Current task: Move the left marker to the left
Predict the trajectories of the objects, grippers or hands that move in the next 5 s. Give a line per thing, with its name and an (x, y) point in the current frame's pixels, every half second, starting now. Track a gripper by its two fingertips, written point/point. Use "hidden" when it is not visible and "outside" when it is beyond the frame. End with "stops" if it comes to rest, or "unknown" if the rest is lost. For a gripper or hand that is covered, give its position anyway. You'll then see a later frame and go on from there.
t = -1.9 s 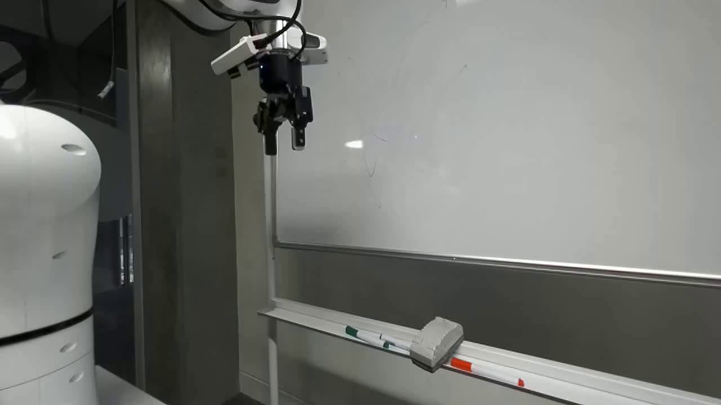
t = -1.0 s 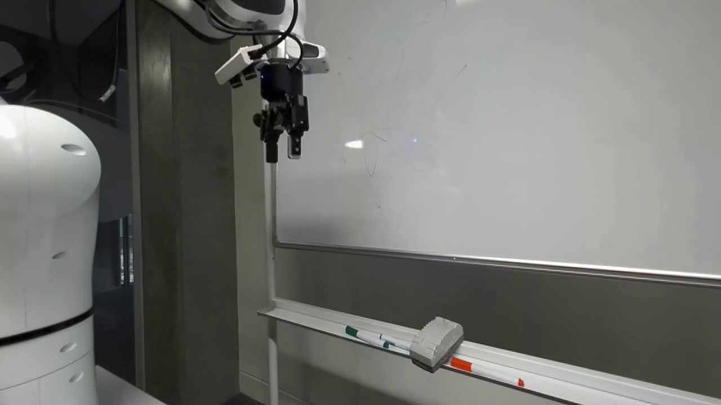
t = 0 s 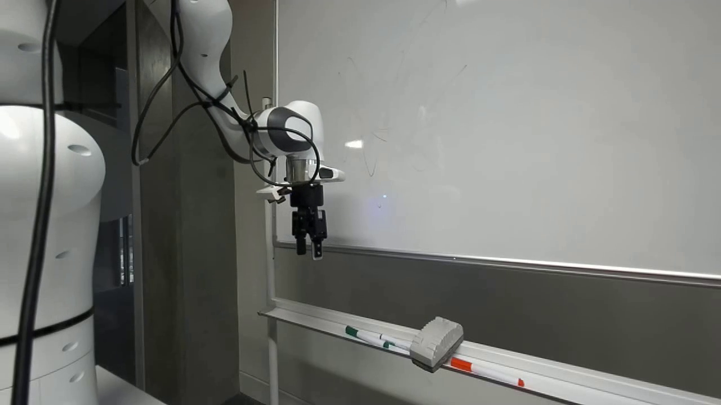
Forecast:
gripper: (319, 260)/(303, 255) (319, 260)/(303, 256) (319, 261)/(304, 256) (318, 286)/(311, 274) (335, 309)/(339, 289) (351, 312)/(359, 290) (351, 313)/(358, 291) (353, 335)/(360, 316) (360, 338)/(364, 327) (366, 334)/(373, 318) (369, 335)/(379, 321)

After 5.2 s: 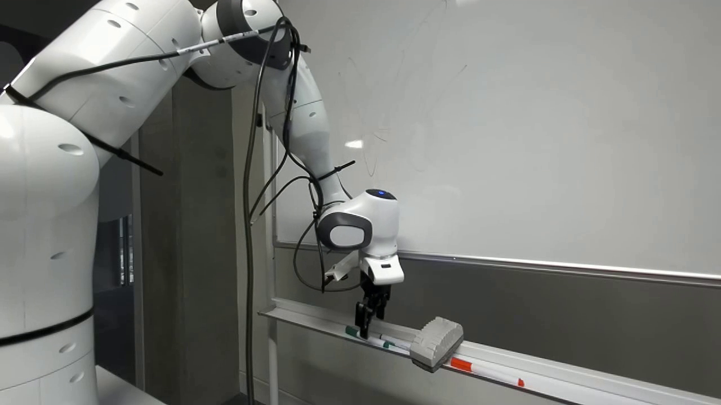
gripper: (366, 338)/(380, 320) (364, 338)/(380, 318) (364, 338)/(380, 318) (364, 338)/(380, 318) (365, 338)/(380, 318) (364, 330)/(382, 311) (355, 335)/(374, 317) (356, 347)/(374, 329) stops

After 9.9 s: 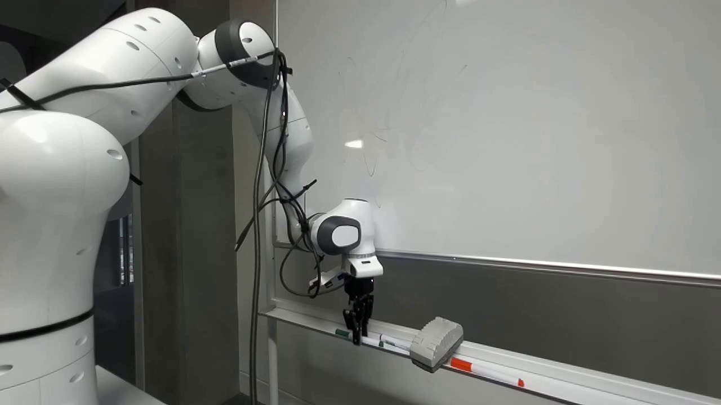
white marker with green cap: (359, 339) (359, 338) (360, 333) (360, 328) (360, 323) (354, 316) (346, 303) (337, 291) (327, 293) (317, 294) (308, 300)
gripper: (358, 345)/(364, 339) (360, 342)/(364, 339) (361, 341)/(364, 338) (361, 340)/(364, 336) (362, 327)/(365, 323) (357, 320)/(360, 316) (348, 306)/(351, 302) (339, 295)/(343, 291) (326, 298)/(329, 295) (321, 298)/(324, 294) (309, 302)/(312, 299)

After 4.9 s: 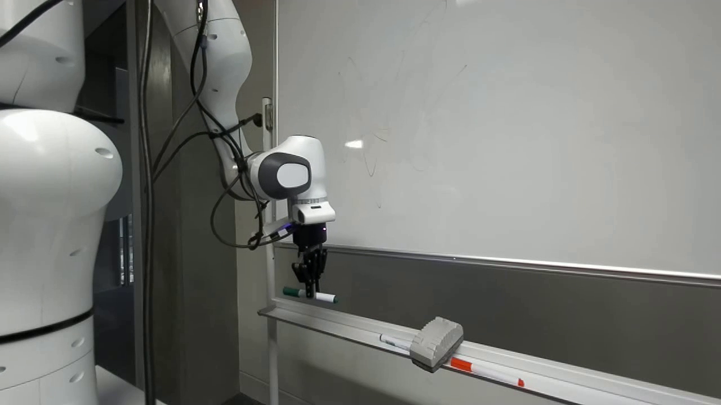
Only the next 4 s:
white marker with green cap: (310, 295) (303, 313) (302, 323) (308, 323) stops
gripper: (313, 299)/(317, 295) (306, 318)/(309, 315) (303, 325)/(307, 322) (311, 323)/(314, 320) (309, 325)/(321, 315) (312, 322)/(329, 307) (328, 304)/(346, 289) (341, 302)/(363, 286) (341, 302)/(364, 286)

